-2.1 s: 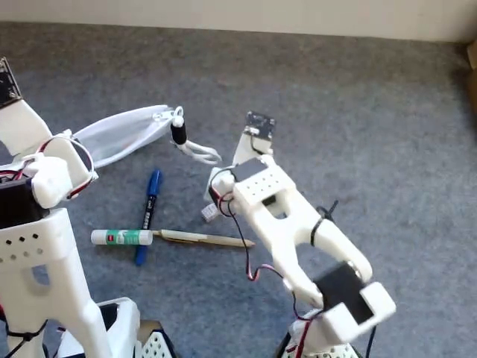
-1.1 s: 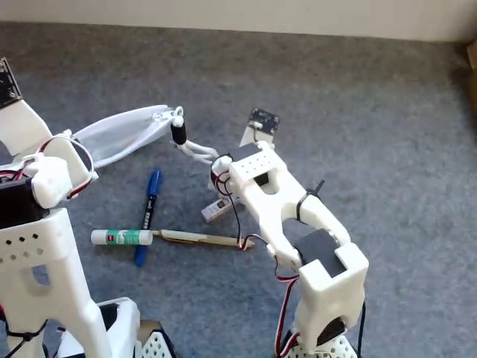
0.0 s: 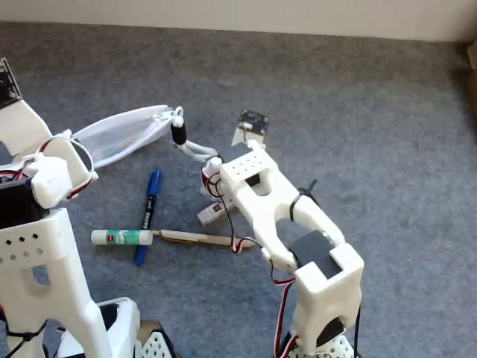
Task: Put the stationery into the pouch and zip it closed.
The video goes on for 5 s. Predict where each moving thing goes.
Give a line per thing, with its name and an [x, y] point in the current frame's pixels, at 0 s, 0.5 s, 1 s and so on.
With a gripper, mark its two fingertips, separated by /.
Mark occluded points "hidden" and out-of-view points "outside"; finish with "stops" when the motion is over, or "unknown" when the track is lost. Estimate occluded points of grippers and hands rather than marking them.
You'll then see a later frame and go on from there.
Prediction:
small white rectangular case: [218, 210] [220, 215] [223, 220] [226, 224] [226, 219] [223, 207] [225, 201] [229, 201] [227, 189] [190, 145] [159, 125]
beige ballpoint pen: [203, 239] [205, 242] [207, 246] stops
right gripper: [220, 200]/[241, 209] [220, 204]/[240, 211] [220, 208]/[239, 213] [223, 211]/[240, 214] [223, 204]/[240, 206] [220, 190]/[237, 193] [222, 184]/[239, 187] [225, 183]/[243, 186] [221, 168]/[240, 169] [186, 121]/[208, 112] [153, 102]/[174, 91]

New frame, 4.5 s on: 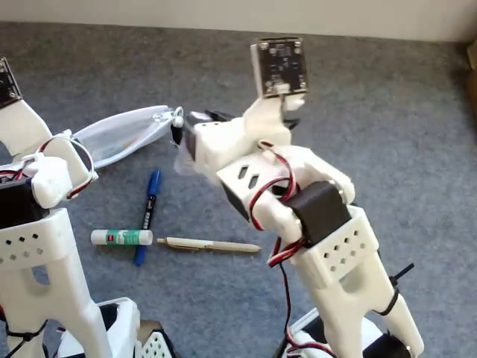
white mesh zipper pouch: [124, 136] [124, 136] [124, 136] [124, 136] [124, 138] [124, 138] [124, 138] [102, 142] [62, 148] [44, 154] [24, 164]
small white rectangular case: [190, 145] [159, 125] [128, 106] [124, 112] [125, 121] [128, 133] [130, 141] [131, 142] hidden hidden hidden
left gripper: [75, 148]/[81, 152] [75, 148]/[81, 152] [75, 148]/[81, 152] [75, 148]/[81, 152] [75, 148]/[81, 152] [75, 148]/[81, 152] [75, 148]/[81, 152] [55, 154]/[61, 158] [19, 166]/[25, 170] [5, 178]/[10, 182] outside
right gripper: [186, 121]/[208, 112] [153, 102]/[174, 91] [121, 83]/[139, 71] [115, 93]/[132, 80] [116, 105]/[132, 93] [112, 121]/[129, 104] [107, 135]/[128, 111] [130, 129]/[155, 104] [165, 134]/[193, 115] [163, 178]/[189, 164] [144, 225]/[164, 208]

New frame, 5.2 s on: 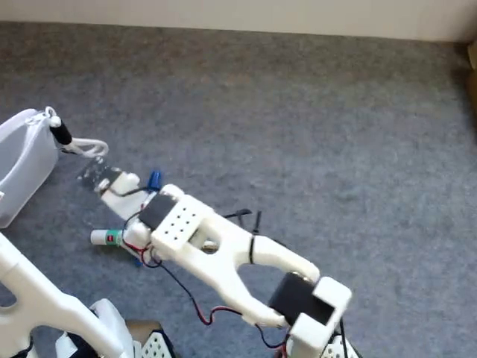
white mesh zipper pouch: [16, 169] [16, 169] [16, 169] [16, 169] [16, 169] [16, 169] [16, 169] [18, 167] [25, 159] [25, 161] [35, 159]
green and white glue stick: [121, 237] [120, 237] [120, 236] [120, 238] [123, 239] [121, 240] [141, 222] [181, 200] [222, 215] [223, 223] [227, 225]
blue marker: [148, 217] [147, 217] [147, 215] [147, 214] [147, 214] [140, 216] stops
right gripper: [134, 245]/[151, 226] [132, 247]/[144, 228] [132, 244]/[144, 225] [134, 246]/[145, 226] [130, 248]/[139, 228] [121, 249]/[127, 231] [136, 230]/[143, 213] [172, 208]/[179, 191] [208, 219]/[217, 202] [201, 220]/[214, 203] [205, 225]/[216, 210]

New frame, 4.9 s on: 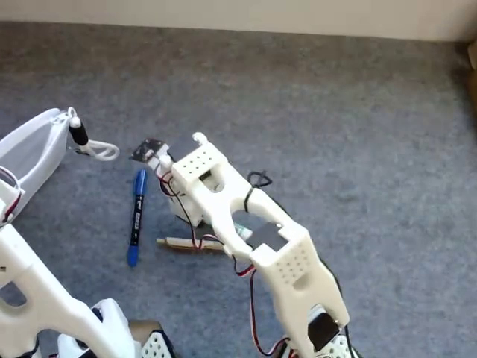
white mesh zipper pouch: [25, 161] [71, 148] [117, 136] [151, 125] [164, 131] [170, 136] [170, 136] [171, 135] [172, 135] [174, 139] [174, 140]
green and white glue stick: [226, 225] [231, 225] [236, 225] [241, 225] hidden hidden [220, 163] [205, 137] [183, 121] [175, 113] [168, 133]
beige ballpoint pen: [209, 245] [209, 250] [208, 256] stops
left gripper: [0, 188]/[5, 192] [38, 170]/[43, 174] [76, 152]/[82, 156] [108, 142]/[114, 147] [118, 142]/[124, 146] [121, 142]/[127, 146] [121, 143]/[127, 147] [122, 145]/[128, 149] stops
right gripper: [204, 225]/[215, 210] [209, 223]/[221, 209] [214, 222]/[226, 208] [221, 218]/[234, 205] [215, 197]/[230, 186] [208, 174]/[227, 165] [205, 150]/[227, 141] [189, 126]/[213, 115] [167, 111]/[192, 99] [159, 100]/[183, 89] [162, 109]/[186, 95]

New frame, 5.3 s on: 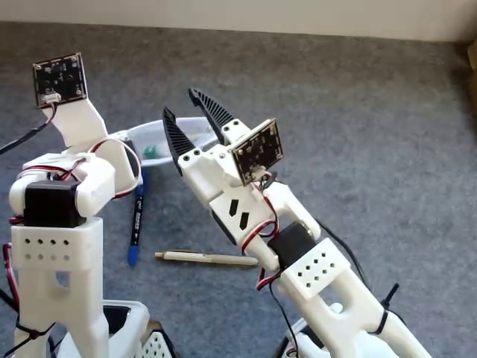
white mesh zipper pouch: [174, 140] [159, 136] [121, 137] [75, 133] [50, 139] [39, 142] [39, 142] [39, 142] [64, 135] [87, 130] [91, 130]
green and white glue stick: [157, 151] [154, 144] [134, 136] hidden hidden hidden hidden hidden hidden hidden hidden
blue marker: [137, 217] [137, 217] [137, 217] [137, 217] [137, 217] [137, 217] [144, 216] [174, 212] [210, 207] [234, 207] [241, 209]
beige ballpoint pen: [208, 258] [208, 258] [208, 258] [208, 258] [208, 258] [208, 258] [209, 258] [221, 258] [229, 259] stops
left gripper: [126, 145]/[132, 149] [108, 140]/[114, 144] [71, 144]/[77, 149] [29, 150]/[35, 154] [8, 161]/[14, 165] [0, 165]/[5, 169] [0, 165]/[5, 169] [0, 165]/[5, 169] [21, 155]/[26, 159] [41, 146]/[46, 151] [45, 145]/[51, 150]
right gripper: [165, 108]/[190, 89] [190, 150]/[215, 132] [198, 189]/[220, 173] [168, 206]/[190, 194] [141, 200]/[163, 192] [131, 198]/[151, 194] [138, 197]/[151, 194] [164, 192]/[174, 189] [198, 187]/[209, 184] [220, 185]/[231, 181] [228, 188]/[238, 184]

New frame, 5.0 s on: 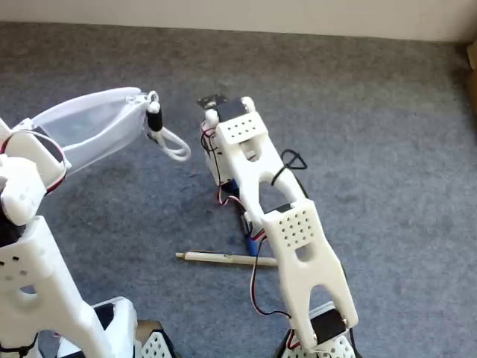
white mesh zipper pouch: [91, 130] [91, 131] [133, 130] [156, 145] [165, 151] stops
blue marker: [241, 209] [241, 210] [256, 200] [279, 167] [271, 141] [224, 111] [186, 89] [172, 88] [177, 110] [183, 129] [182, 142]
left gripper: [45, 145]/[51, 150] [45, 146]/[51, 151] [82, 142]/[88, 146] [101, 143]/[107, 147] [110, 144]/[116, 148] stops
right gripper: [228, 188]/[238, 184] [228, 188]/[238, 184] [245, 175]/[257, 172] [271, 137]/[284, 134] [263, 111]/[279, 108] [214, 86]/[233, 80] [174, 66]/[194, 57] [159, 67]/[177, 58] [165, 95]/[183, 82] [174, 117]/[196, 98] [184, 136]/[208, 116]

